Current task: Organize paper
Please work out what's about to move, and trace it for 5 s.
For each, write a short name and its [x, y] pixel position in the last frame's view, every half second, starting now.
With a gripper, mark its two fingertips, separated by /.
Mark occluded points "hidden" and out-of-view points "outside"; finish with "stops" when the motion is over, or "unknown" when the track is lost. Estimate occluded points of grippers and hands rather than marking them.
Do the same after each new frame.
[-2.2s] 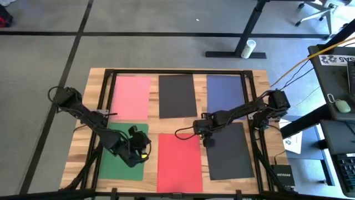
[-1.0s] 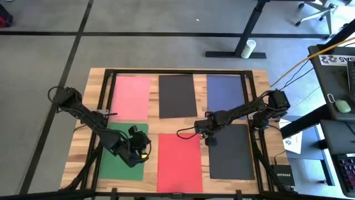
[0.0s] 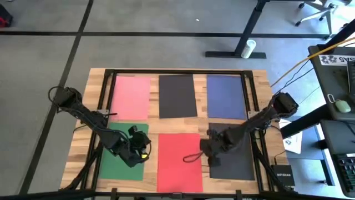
right gripper: [211, 157]/[211, 148] [209, 168]/[210, 159] [210, 169]/[211, 160] [208, 172]/[210, 163] [208, 173]/[210, 164] [209, 173]/[211, 164] [210, 173]/[212, 164] [203, 164]/[204, 155] [195, 143]/[196, 133] [192, 130]/[193, 120] [192, 127]/[193, 116]

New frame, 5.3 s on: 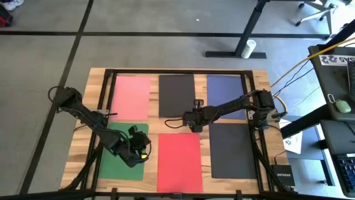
black paper sheet: [177, 96] [176, 97] [176, 98] [176, 99] [181, 101] [195, 112] [211, 129] [226, 144] [232, 149] stops
right gripper: [192, 126]/[194, 114] [190, 127]/[192, 116] [189, 129]/[191, 118] [189, 129]/[191, 119] [193, 133]/[195, 122] [206, 145]/[208, 134] [223, 161]/[227, 151] [240, 175]/[244, 166] [249, 178]/[250, 168] stops

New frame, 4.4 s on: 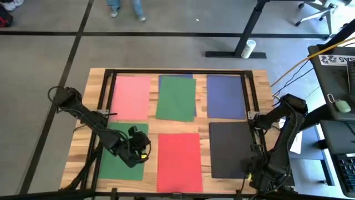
left gripper: [143, 157]/[146, 148] [143, 157]/[146, 148] [143, 157]/[146, 148] [143, 157]/[146, 148] [143, 157]/[146, 148] [145, 155]/[147, 145] [147, 152]/[150, 139] [150, 148]/[152, 133] [156, 143]/[156, 125] [160, 139]/[160, 119] [157, 145]/[158, 124]
right gripper: [249, 177]/[250, 168] [248, 176]/[250, 167] [244, 179]/[247, 169] [240, 178]/[243, 168] [236, 176]/[239, 167] [233, 174]/[236, 165] [231, 171]/[234, 163] [229, 169]/[231, 161] stops

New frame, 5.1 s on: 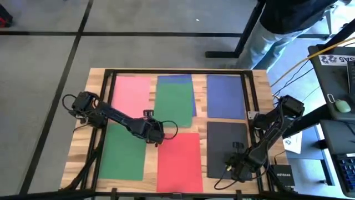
green paper sheet: [174, 104] [164, 122] [139, 136] [127, 148] [127, 149] [127, 151] [126, 153] [127, 153] [131, 152] stops
left gripper: [156, 146]/[157, 126] [139, 162]/[144, 142] [114, 177]/[121, 157] [102, 188]/[108, 172] [102, 189]/[108, 172] [102, 190]/[108, 174] [103, 192]/[108, 176] [109, 195]/[113, 179] [120, 198]/[122, 182] stops

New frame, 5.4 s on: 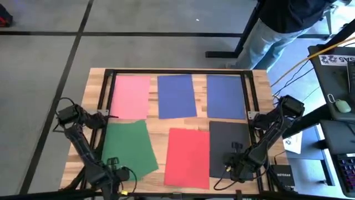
left gripper: [121, 197]/[120, 181] [117, 197]/[118, 180] [113, 196]/[115, 178] [132, 186]/[131, 171] [158, 174]/[153, 163] [153, 179]/[149, 167] [147, 184]/[144, 172] [148, 168]/[147, 156] [154, 151]/[153, 137] [160, 139]/[158, 122] [163, 135]/[160, 117]
right gripper: [228, 169]/[231, 161] [228, 169]/[231, 161] [228, 169]/[231, 161] [228, 169]/[231, 161] [228, 169]/[231, 161] [228, 169]/[231, 161] [228, 169]/[231, 161] [228, 169]/[231, 161] [224, 167]/[227, 158] [220, 164]/[221, 155] [215, 159]/[215, 150]

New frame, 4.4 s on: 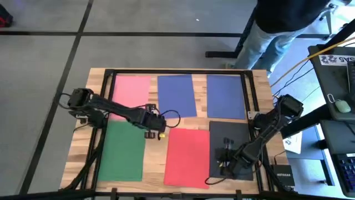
blue paper sheet: [176, 97] [176, 97] [179, 96] [179, 96] [179, 96] [179, 96] [179, 96] [179, 96] [179, 96] [180, 96] [188, 99]
left gripper: [159, 139]/[158, 123] [162, 136]/[160, 117] [166, 130]/[163, 114] [165, 132]/[163, 116] [168, 127]/[164, 113] [169, 124]/[164, 112] [169, 122]/[164, 112] [169, 123]/[164, 112] [169, 123]/[164, 112] [168, 126]/[164, 114] [163, 132]/[160, 118]
right gripper: [221, 165]/[223, 156] [215, 159]/[215, 150] [214, 157]/[214, 148] [214, 157]/[214, 148] [204, 140]/[205, 130] [199, 126]/[200, 116] [198, 126]/[198, 115] [197, 126]/[198, 115] [196, 126]/[197, 114] [195, 125]/[196, 114] [201, 125]/[202, 115]

